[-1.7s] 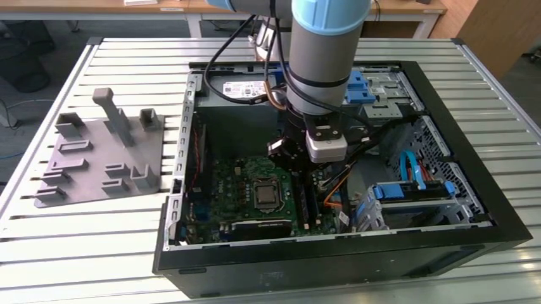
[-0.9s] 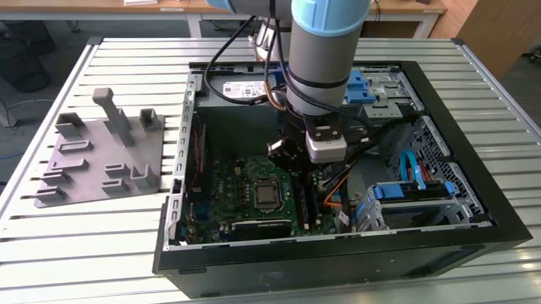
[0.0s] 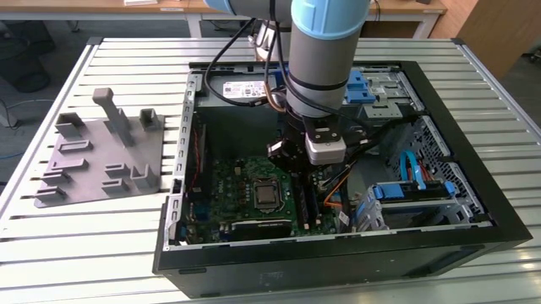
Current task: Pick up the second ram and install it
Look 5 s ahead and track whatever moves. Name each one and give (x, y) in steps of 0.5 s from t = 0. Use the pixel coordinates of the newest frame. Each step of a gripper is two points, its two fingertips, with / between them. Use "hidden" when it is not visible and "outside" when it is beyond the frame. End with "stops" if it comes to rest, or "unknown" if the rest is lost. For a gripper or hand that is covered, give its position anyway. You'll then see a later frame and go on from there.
gripper: (301, 186)/(302, 186) (301, 186)/(302, 186) (301, 186)/(302, 186) (299, 187)/(304, 186) (297, 186)/(306, 185) (298, 180)/(307, 179) (302, 176)/(304, 176) stops

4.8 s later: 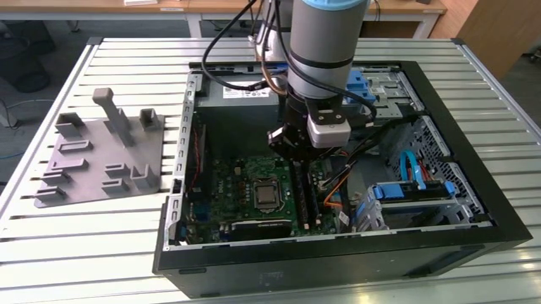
gripper: (303, 176)/(303, 176) (302, 178)/(302, 178) (301, 174)/(301, 174) (300, 168)/(300, 168) (299, 165)/(299, 165) (299, 166)/(299, 166) (298, 167)/(299, 167) (299, 167)/(299, 167) (299, 166)/(299, 166) (300, 164)/(300, 164) (301, 170)/(301, 170)

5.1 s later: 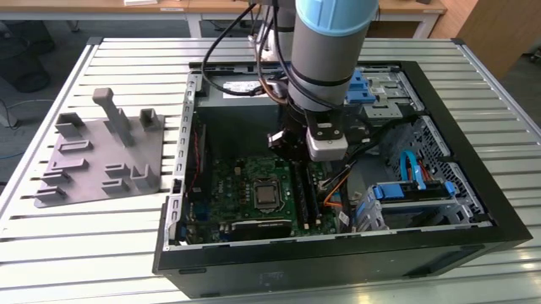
gripper: (301, 172)/(301, 172) (303, 181)/(303, 181) (304, 189)/(304, 189) (305, 197)/(306, 197) (306, 201)/(306, 201) (306, 204)/(306, 204) (306, 206)/(306, 206) (306, 208)/(307, 208) stops

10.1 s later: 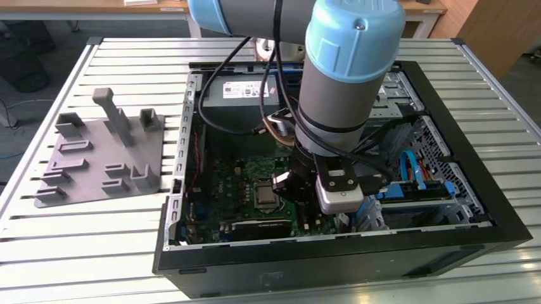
gripper: (308, 212)/(308, 212) (308, 212)/(308, 212) (308, 210)/(309, 210) (308, 210)/(309, 210) (308, 210)/(309, 210) (309, 209)/(309, 209) (311, 202)/(311, 202) (313, 197)/(313, 197) (314, 191)/(315, 191) (314, 184)/(314, 184) (312, 172)/(312, 172)

